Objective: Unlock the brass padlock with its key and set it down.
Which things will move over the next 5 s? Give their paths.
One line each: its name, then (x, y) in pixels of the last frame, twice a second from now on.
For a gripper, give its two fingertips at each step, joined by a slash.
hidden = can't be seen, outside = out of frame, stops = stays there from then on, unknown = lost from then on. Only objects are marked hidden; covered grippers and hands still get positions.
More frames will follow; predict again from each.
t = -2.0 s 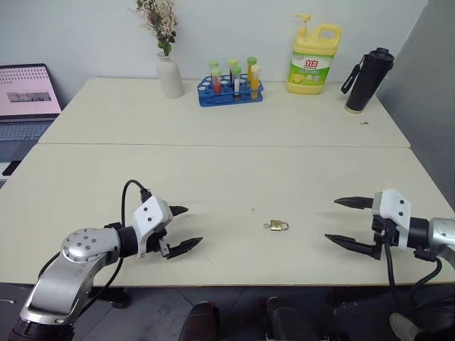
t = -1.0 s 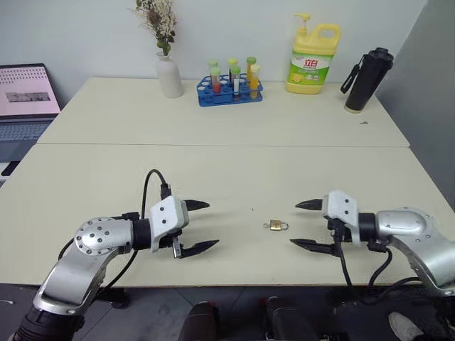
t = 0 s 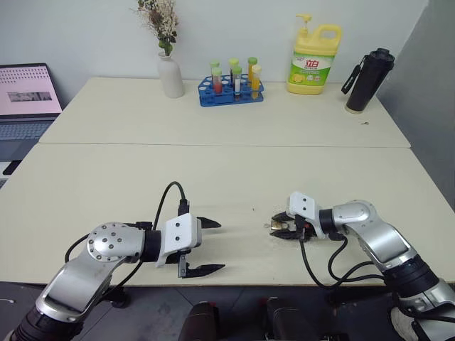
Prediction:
brass padlock: (279, 225) (284, 219) (296, 180) (292, 175) (290, 171) (290, 170) (288, 173) stops
small silver key: (268, 226) (272, 220) (284, 179) (280, 174) (278, 171) (278, 170) (276, 172) stops
left gripper: (222, 226)/(226, 265) (224, 217)/(230, 255) (250, 166)/(263, 198) (263, 156)/(275, 183) (275, 167)/(278, 177) (278, 169)/(279, 173) (277, 171)/(278, 174) (277, 171)/(277, 174) (277, 167)/(278, 175) (277, 160)/(283, 180) (279, 161)/(289, 182)
right gripper: (272, 218)/(269, 234) (276, 213)/(275, 224) (288, 172)/(287, 183) (284, 168)/(284, 178) (282, 164)/(281, 175) (283, 162)/(281, 174) (281, 165)/(280, 177) stops

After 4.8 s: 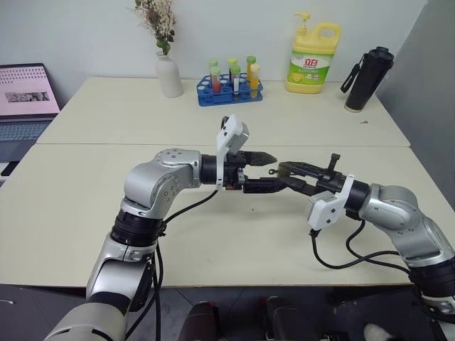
brass padlock: (287, 172) (286, 172) (285, 172) (283, 172) (281, 175) (279, 180) (278, 185) (277, 193) (277, 194) (272, 202) (266, 212)
small silver key: (274, 171) (273, 171) (272, 171) (269, 171) (267, 173) (266, 177) (264, 181) (264, 186) (264, 186) (260, 195) (256, 207)
left gripper: (277, 160)/(288, 185) (281, 162)/(289, 178) (284, 166)/(289, 174) (282, 169)/(285, 175) (280, 172)/(284, 179) (278, 176)/(281, 184) (276, 180)/(279, 189) (278, 188)/(282, 198) (278, 187)/(282, 196) (273, 195)/(277, 203) (267, 206)/(271, 212)
right gripper: (279, 164)/(277, 177) (278, 164)/(276, 180) (277, 164)/(276, 182) (293, 167)/(287, 194) (297, 177)/(291, 200) (288, 181)/(285, 195) (279, 185)/(279, 189) (282, 190)/(282, 194) (281, 196)/(280, 200) (284, 202)/(281, 218) (288, 207)/(283, 238)

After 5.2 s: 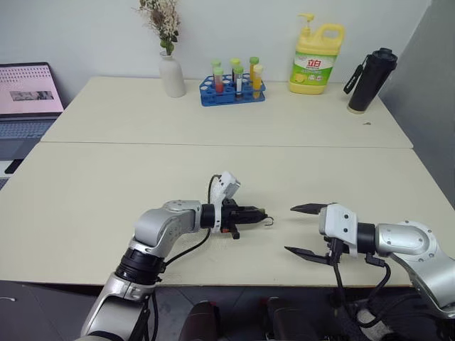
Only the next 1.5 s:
brass padlock: (264, 216) (262, 218) (258, 217) (254, 217)
small silver key: (254, 212) (253, 216) (249, 219) (245, 222)
left gripper: (265, 210)/(268, 216) (249, 208)/(253, 218) (226, 204)/(231, 219) (208, 207)/(214, 226)
right gripper: (290, 210)/(284, 247) (292, 209)/(286, 246) (296, 206)/(289, 242) (300, 202)/(294, 237)

